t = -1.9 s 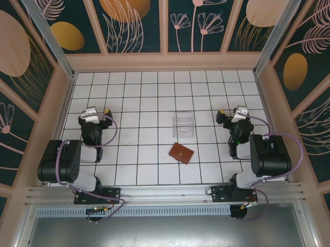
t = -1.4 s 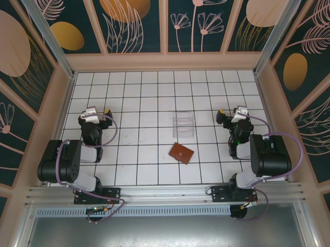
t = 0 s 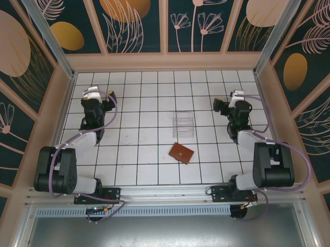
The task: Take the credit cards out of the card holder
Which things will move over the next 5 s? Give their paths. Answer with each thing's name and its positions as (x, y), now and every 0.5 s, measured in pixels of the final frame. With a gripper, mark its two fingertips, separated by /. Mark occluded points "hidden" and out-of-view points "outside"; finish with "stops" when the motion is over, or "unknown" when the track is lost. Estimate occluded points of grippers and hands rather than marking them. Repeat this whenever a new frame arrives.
clear acrylic card stand: (184, 125) (184, 125) (184, 125) (180, 124) (177, 124) (165, 117) (162, 114) stops
brown leather card holder: (181, 153) (181, 153) (181, 153) (181, 153) (181, 153) (181, 153) (181, 153) (181, 153) (181, 153) (176, 153) (168, 153)
robot's left gripper: (89, 94)/(107, 89) (131, 107)/(146, 107) (144, 119)/(157, 118) (142, 119)/(156, 118) (138, 118)/(152, 117) (134, 121)/(149, 120) (134, 122)/(149, 121) (150, 126)/(161, 127) (163, 135)/(173, 135) (163, 143)/(170, 144) (151, 150)/(159, 150)
robot's right gripper: (214, 100)/(230, 101) (197, 111)/(206, 113) (189, 123)/(195, 125) (188, 124)/(191, 124) (182, 122)/(183, 122) (169, 116)/(170, 116) (166, 112)/(171, 113) (177, 122)/(186, 125) (182, 151)/(191, 155) (176, 150)/(184, 153) (158, 141)/(165, 144)

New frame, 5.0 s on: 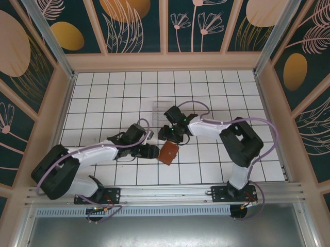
brown leather card holder: (168, 153) (167, 153) (167, 153) (166, 153) (161, 152) (153, 149) stops
robot's left gripper: (152, 150)/(159, 150) (148, 146)/(156, 146) (140, 145)/(149, 143) (139, 145)/(148, 143) (141, 143)/(148, 141) (147, 146)/(148, 146) (150, 149)/(150, 149) (151, 148)/(151, 148) (146, 143)/(148, 143) (139, 138)/(141, 137) (138, 138)/(141, 138)
robot's right gripper: (158, 141)/(166, 144) (155, 141)/(161, 140) (163, 157)/(167, 152) (165, 161)/(169, 155) (161, 157)/(162, 155) (151, 153)/(151, 152) (150, 155)/(150, 154) (154, 156)/(154, 155) (155, 148)/(160, 147) (147, 148)/(161, 152) (151, 153)/(159, 156)

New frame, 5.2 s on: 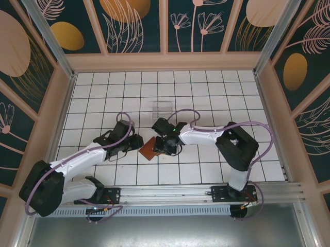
brown leather card holder: (151, 149) (151, 149) (150, 145) (151, 144) (154, 145) (157, 146) (155, 146) (151, 147) (148, 147) (148, 148) (152, 148)
black credit card: hidden hidden hidden hidden hidden (157, 146) (155, 147) (151, 147) (147, 148) stops
robot's left gripper: (139, 139)/(142, 138) (140, 139)/(143, 138) (143, 138)/(149, 136) (144, 136)/(152, 134) (144, 136)/(152, 134) (144, 137)/(151, 136) (145, 137)/(150, 136) (142, 136)/(146, 135) (136, 137)/(140, 136) (143, 141)/(146, 140) (146, 144)/(148, 143)
robot's right gripper: (154, 155)/(159, 157) (156, 155)/(158, 156) (155, 149)/(156, 150) (154, 144)/(155, 145) (154, 140)/(155, 140) (163, 143)/(164, 143) (169, 144)/(170, 144) (149, 141)/(150, 140) (146, 141)/(147, 141) (160, 147)/(161, 147) (167, 149)/(170, 149)

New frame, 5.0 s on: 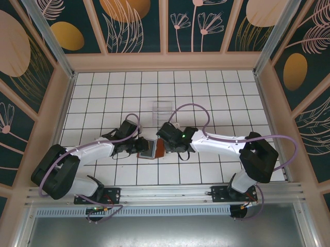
brown leather card holder: (152, 148) (149, 148) (146, 148) (149, 148) (153, 149) (155, 149) (157, 150) stops
robot's left gripper: (146, 144)/(148, 143) (146, 144)/(148, 143) (146, 144)/(148, 143) (155, 142)/(158, 142) (158, 147)/(161, 147) (158, 146)/(161, 146) (149, 141)/(154, 141) (144, 143)/(148, 143) (145, 142)/(149, 142) stops
robot's right gripper: (167, 149)/(170, 149) (162, 144)/(170, 144) (150, 141)/(157, 141) (157, 135)/(164, 137) (160, 143)/(165, 144) (160, 150)/(163, 152) (162, 154)/(165, 155) (164, 153)/(167, 154) (170, 153)/(176, 154) (165, 141)/(173, 143) (152, 138)/(158, 140)

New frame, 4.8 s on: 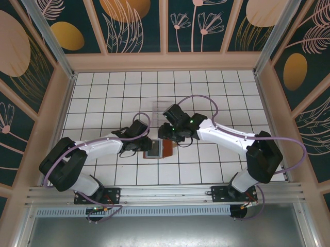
robot's right gripper: (158, 139)/(165, 141) (152, 145)/(157, 147) (159, 151)/(162, 153) (157, 150)/(160, 151) (156, 150)/(159, 152) (154, 148)/(158, 150) (154, 149)/(157, 150) (155, 148)/(160, 149) (156, 146)/(161, 147) (159, 149)/(163, 150) (158, 149)/(163, 150)

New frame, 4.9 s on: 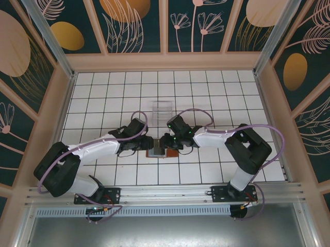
black credit card: (159, 147) (159, 147) (159, 147) (159, 147) (158, 147) (162, 147) (166, 148) (168, 139) (170, 128) (167, 117) (164, 114)
robot's right gripper: (158, 149)/(163, 150) (159, 149)/(163, 150) (161, 150)/(164, 151) (160, 150)/(162, 151) (160, 150)/(161, 151) (163, 151)/(164, 152) (167, 151)/(168, 151) (171, 149)/(171, 149) (171, 134)/(171, 133) (168, 121)/(168, 120) (162, 115)/(162, 115)

